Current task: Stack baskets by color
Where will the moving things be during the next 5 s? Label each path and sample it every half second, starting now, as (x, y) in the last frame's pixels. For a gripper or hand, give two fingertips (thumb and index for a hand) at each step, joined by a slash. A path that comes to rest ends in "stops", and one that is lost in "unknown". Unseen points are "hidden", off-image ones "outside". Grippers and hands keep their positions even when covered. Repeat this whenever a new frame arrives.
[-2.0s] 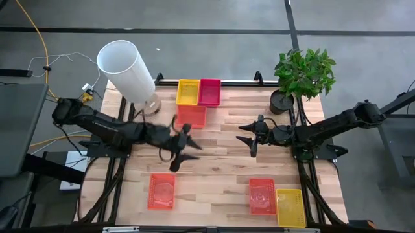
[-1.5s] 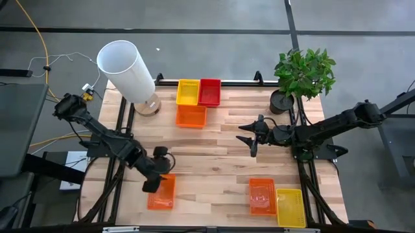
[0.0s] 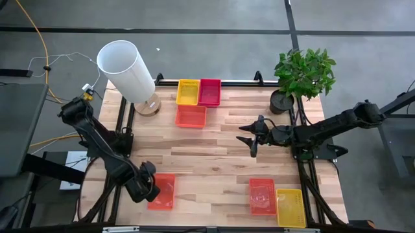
orange plastic basket: (161, 191) (158, 195) (165, 186) (197, 120) (192, 115) (191, 122) (189, 131) (189, 133) stops
orange plastic basket: (191, 116) (191, 116) (191, 116) (191, 116) (191, 116) (191, 123) (189, 131) (189, 133) stops
robot's left gripper: (148, 185)/(152, 189) (148, 186)/(152, 191) (166, 174)/(166, 174) (197, 109)/(197, 109) (197, 99)/(197, 99) (195, 111)/(195, 111) (194, 122)/(194, 122) (196, 124)/(194, 127) (198, 114)/(195, 122) (205, 117)/(206, 124) (196, 117)/(196, 118)

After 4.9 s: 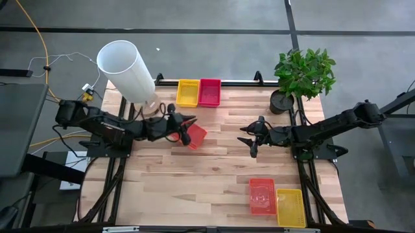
robot's left gripper: (196, 117)/(197, 119) (198, 120)/(198, 120) (198, 119)/(198, 119) (177, 127)/(177, 127) (170, 130)/(170, 130) (177, 148)/(177, 148) (176, 139)/(176, 139) (183, 136)/(183, 136) (180, 140)/(180, 140) stops

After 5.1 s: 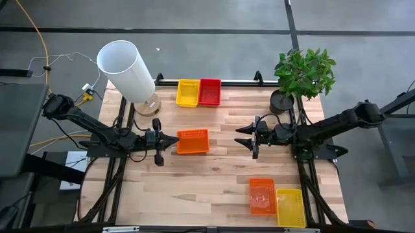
orange plastic basket: (262, 196) (262, 196) (262, 196) (262, 196) (262, 196) (254, 190) (228, 167) (202, 144) (196, 141) stops
robot's left gripper: (180, 139)/(180, 139) (180, 140)/(180, 140) (180, 140)/(180, 140) (180, 139)/(180, 139) (180, 139)/(180, 139) (180, 139)/(180, 139) (179, 139)/(179, 139) (174, 141)/(174, 141) (171, 143)/(171, 143) stops
robot's right gripper: (234, 139)/(236, 131) (233, 142)/(234, 134) (255, 174)/(256, 166) (258, 184)/(259, 176) (259, 184)/(261, 176) (255, 174)/(255, 174) (229, 142)/(230, 142) (212, 136)/(212, 136) (207, 136)/(207, 136) (210, 138)/(210, 138) (208, 138)/(212, 137)

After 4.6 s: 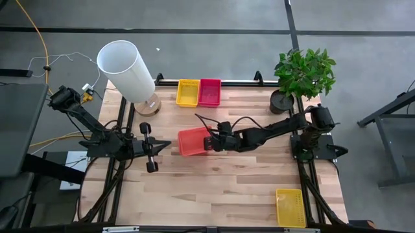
yellow plastic basket: (290, 208) (290, 208) (290, 208) (290, 208) (290, 208) (290, 208) (290, 207) (258, 192) (212, 140) (191, 97) (190, 96)
robot's right gripper: (210, 138)/(210, 138) (208, 137)/(212, 136) (220, 140)/(226, 133) (251, 169)/(254, 161) (281, 187)/(281, 178) (283, 196)/(283, 186) (281, 191)/(281, 186) (260, 176)/(260, 176) (214, 125)/(214, 125) (195, 78)/(195, 78) (190, 77)/(190, 77)

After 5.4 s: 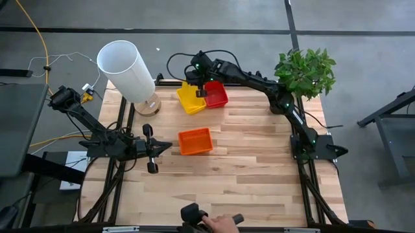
human hand: (208, 231)/(203, 217) (202, 232)/(200, 226) (198, 232)/(206, 228) (198, 229)/(208, 227) (199, 228)/(211, 228) outside (198, 232)/(191, 227) (201, 232)/(196, 226) outside outside outside
robot's right gripper: (191, 80)/(191, 80) (189, 82)/(189, 82) (189, 85)/(189, 85) (191, 90)/(191, 90) (193, 91)/(191, 85) (202, 92)/(199, 85) (180, 86)/(180, 86) (184, 87)/(184, 87) (192, 88)/(192, 88) (203, 106)/(203, 106) (221, 115)/(221, 115)

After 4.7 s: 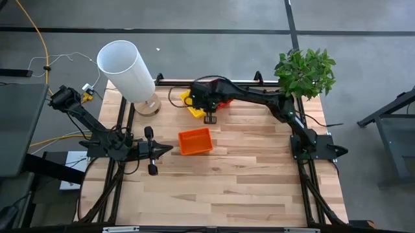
robot's left gripper: (173, 147)/(173, 147) (173, 148)/(173, 148) (186, 136)/(186, 136) (197, 121)/(197, 121) (197, 126)/(197, 126) (187, 127)/(187, 127) (184, 130)/(184, 130) (182, 131)/(182, 131) (180, 129)/(180, 129) (182, 134)/(182, 134) (182, 134)/(182, 134)
robot's right gripper: (207, 109)/(207, 109) (224, 124)/(224, 124) (227, 130)/(227, 130) (226, 119)/(226, 119) (209, 115)/(209, 115) (200, 115)/(200, 115) (187, 109)/(187, 109) (208, 109)/(208, 109) (237, 101)/(237, 101) (235, 93)/(235, 93) (227, 102)/(227, 102)

